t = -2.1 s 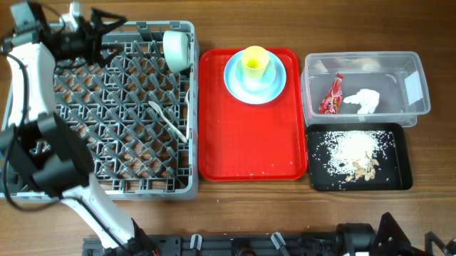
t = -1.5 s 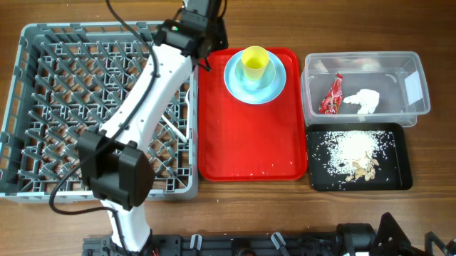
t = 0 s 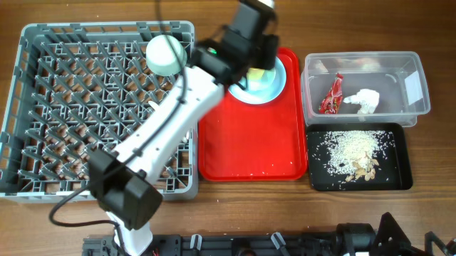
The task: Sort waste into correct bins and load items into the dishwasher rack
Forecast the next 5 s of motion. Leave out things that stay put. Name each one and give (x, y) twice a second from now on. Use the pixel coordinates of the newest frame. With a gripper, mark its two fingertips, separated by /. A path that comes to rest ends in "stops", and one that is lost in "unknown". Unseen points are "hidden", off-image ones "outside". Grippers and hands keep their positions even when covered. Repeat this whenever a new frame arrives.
yellow cup: (255, 63) hidden (255, 63) (211, 65) (160, 67) (150, 74) (146, 82) (136, 91) (135, 92) (135, 93) (133, 95)
robot's left gripper: (255, 43)/(275, 47) (258, 57)/(274, 61) (259, 65)/(269, 68) (254, 48)/(254, 48) (158, 54)/(159, 54) (144, 70)/(144, 70) (137, 74)/(137, 74) (117, 104)/(126, 78) (120, 69)/(137, 58) (146, 83)/(146, 83) (143, 85)/(143, 85)

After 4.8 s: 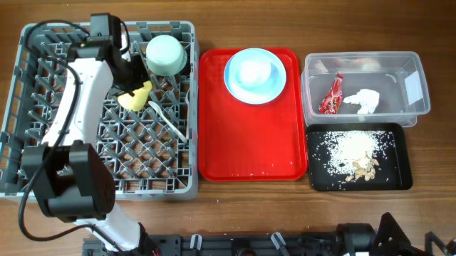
light blue bowl: (253, 70) (253, 70) (253, 70) (253, 70) (253, 70) (250, 71) (207, 104) (182, 141) (179, 158) (172, 159) (169, 160)
robot's left gripper: (141, 83)/(141, 83) (124, 88)/(124, 88) (157, 61)/(167, 58) (261, 70)/(275, 73) (262, 77)/(271, 80) (262, 84)/(262, 84) (244, 77)/(244, 77) (199, 145)/(200, 145) (175, 139)/(175, 139) (163, 145)/(163, 145) (140, 145)/(149, 125)

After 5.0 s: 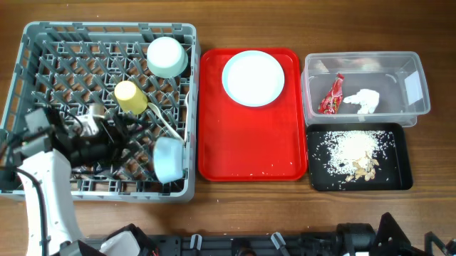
light blue plate: (253, 79) (253, 79) (253, 79) (253, 79) (253, 79) (253, 82) (252, 89) (247, 102) (246, 101) (243, 107) (239, 112)
robot's left gripper: (140, 145)/(149, 125) (136, 146)/(161, 128) (186, 146)/(186, 146) (137, 152)/(137, 152) (174, 117)/(175, 117) (262, 86)/(270, 86) (255, 116)/(259, 116) (247, 110)/(253, 110) (278, 112)/(289, 115) (273, 118)/(284, 121) (270, 121)/(270, 121)

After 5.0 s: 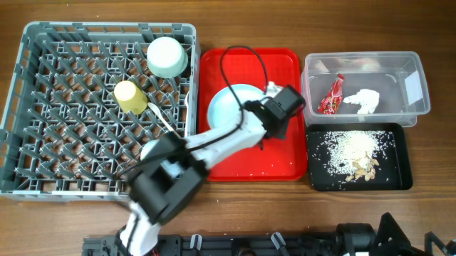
light blue plate: (239, 112) (216, 107) (193, 101) (170, 95) stops
robot's left gripper: (270, 121)/(270, 121) (160, 52)/(160, 52) (167, 72)/(167, 72) (165, 81)/(165, 81) (163, 80)/(163, 80) (132, 87)/(147, 65) (115, 88)/(137, 67) (151, 87)/(180, 73) (148, 89)/(181, 78) (123, 90)/(154, 73) (79, 100)/(108, 72)

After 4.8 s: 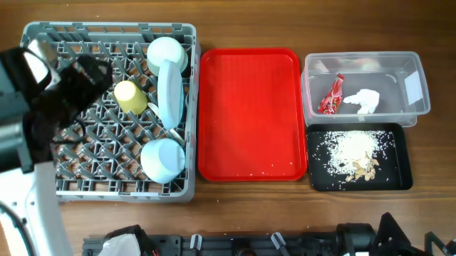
robot's left gripper: (82, 94)/(111, 66) (79, 100)/(108, 72) (86, 118)/(121, 96) (107, 135)/(142, 138) (113, 130)/(148, 127) (108, 137)/(148, 135) stops
robot's right gripper: (385, 214)/(427, 233) (385, 214)/(427, 233) (385, 214)/(427, 233) (385, 214)/(427, 233) (385, 214)/(427, 233) (385, 214)/(427, 233) (385, 214)/(427, 233) (388, 211)/(430, 229) (438, 166)/outside (353, 121)/(397, 121) (326, 131)/(365, 129)

